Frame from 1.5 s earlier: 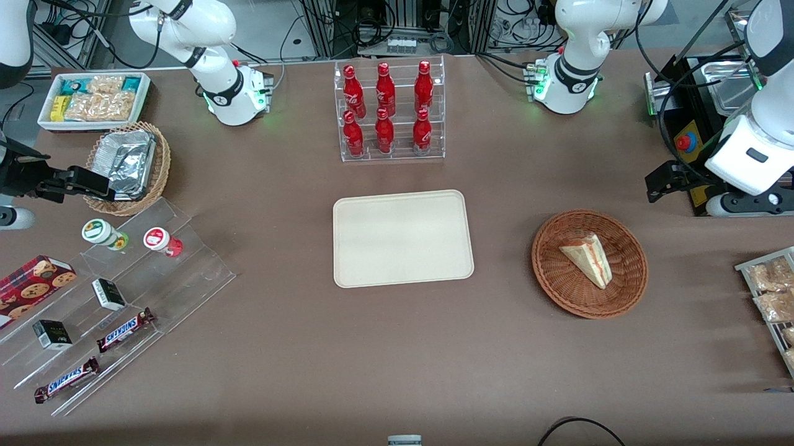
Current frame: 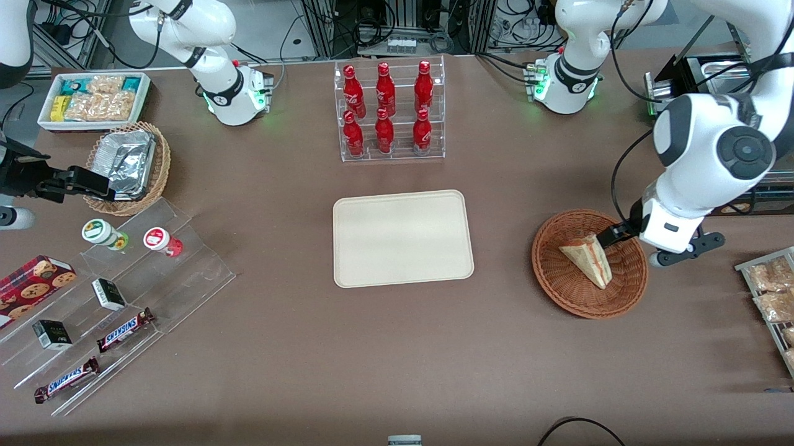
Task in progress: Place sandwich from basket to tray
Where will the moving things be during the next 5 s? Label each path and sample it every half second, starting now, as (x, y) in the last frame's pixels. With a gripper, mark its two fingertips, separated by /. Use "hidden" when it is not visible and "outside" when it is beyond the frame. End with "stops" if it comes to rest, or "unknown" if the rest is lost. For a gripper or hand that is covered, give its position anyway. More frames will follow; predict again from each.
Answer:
triangular sandwich: (589, 259) (589, 259) (589, 259) (589, 259) (595, 257) (601, 256) (576, 249) (502, 237) (435, 227) (404, 224) (396, 225)
gripper: (603, 245)/(639, 231) (587, 251)/(617, 234) (581, 254)/(609, 237) (573, 258)/(600, 241) (578, 256)/(590, 248) (591, 252)/(597, 248) (572, 234)/(578, 231) (499, 215)/(506, 214) (426, 203)/(432, 203) (398, 205)/(404, 205) (393, 209)/(398, 209)

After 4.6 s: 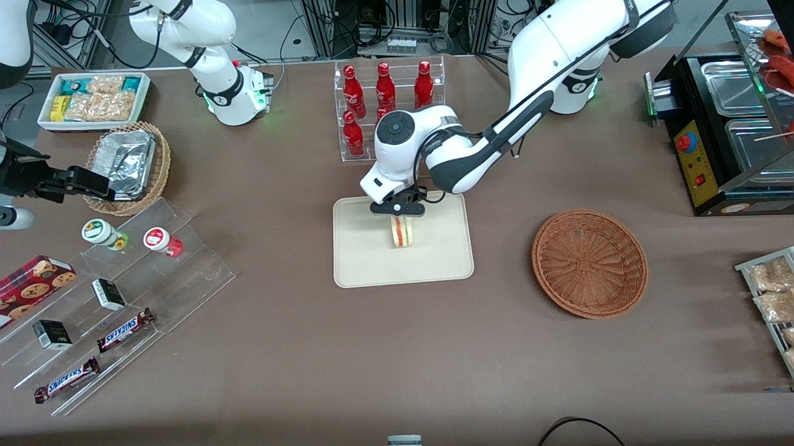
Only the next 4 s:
gripper: (398, 206)/(403, 206) (393, 209)/(399, 210) (394, 213)/(404, 213) (393, 218)/(426, 216) (434, 217)/(472, 205) (498, 203)/(541, 192) (557, 188)/(605, 182) (612, 178)/(661, 178) (633, 175)/(682, 177)

